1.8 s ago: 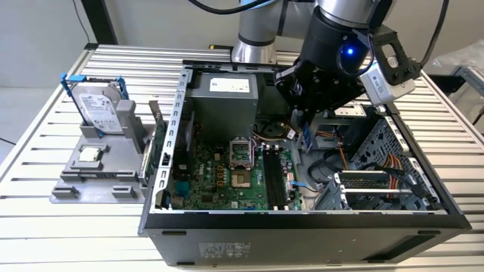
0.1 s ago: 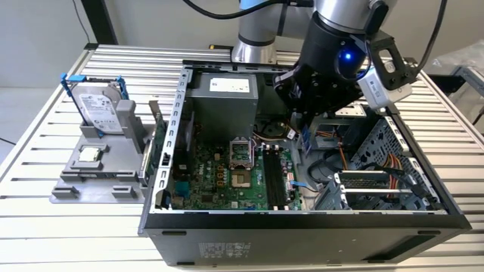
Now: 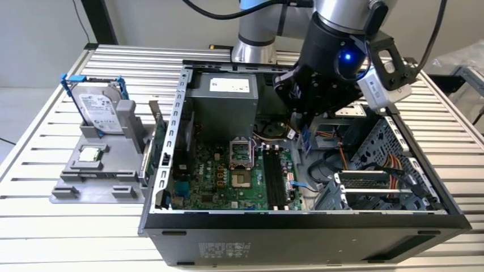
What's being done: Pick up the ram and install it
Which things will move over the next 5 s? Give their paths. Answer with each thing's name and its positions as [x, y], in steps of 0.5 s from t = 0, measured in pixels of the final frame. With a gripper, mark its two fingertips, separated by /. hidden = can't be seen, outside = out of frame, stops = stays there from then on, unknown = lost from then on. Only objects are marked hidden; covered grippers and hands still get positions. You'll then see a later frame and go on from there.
RAM stick: [306, 138] [306, 139] [305, 140] [305, 141] [304, 142] [304, 143] [303, 144] [303, 146] [302, 148] stops
gripper: [302, 126]/[302, 126] [301, 127]/[301, 127] [301, 128]/[301, 128] [301, 129]/[301, 129] [300, 130]/[300, 130] [300, 131]/[300, 131] [299, 133]/[299, 133] [299, 134]/[299, 134] [298, 136]/[298, 136] stops

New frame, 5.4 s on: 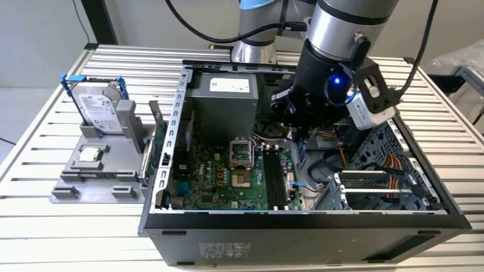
RAM stick: [300, 151] [299, 154] [298, 156] [297, 157] [296, 159] [295, 161] [294, 161] [293, 162] [293, 163] stops
gripper: [297, 139]/[297, 139] [296, 141]/[296, 141] [295, 143]/[295, 143] [295, 145]/[295, 145] [294, 147]/[294, 147] [292, 149]/[292, 149] [291, 150]/[291, 150] [291, 150]/[291, 150] [291, 151]/[291, 151] [290, 153]/[290, 153] [289, 156]/[289, 156]

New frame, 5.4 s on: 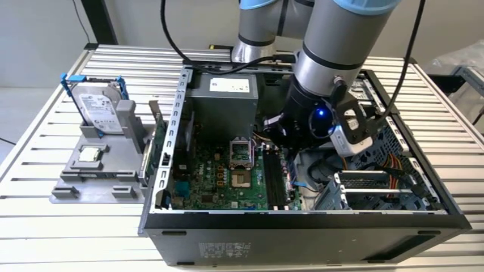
RAM stick: [291, 168] [290, 169] [290, 170] [290, 171] [289, 173] [289, 175] [288, 177] [288, 178] [287, 180] stops
gripper: [289, 157]/[289, 157] [288, 160]/[288, 160] [288, 160]/[288, 160] [288, 161]/[288, 161] [287, 163]/[287, 163] [287, 165]/[287, 165] [286, 167]/[286, 167] [286, 169]/[286, 169] [285, 171]/[285, 171] stops

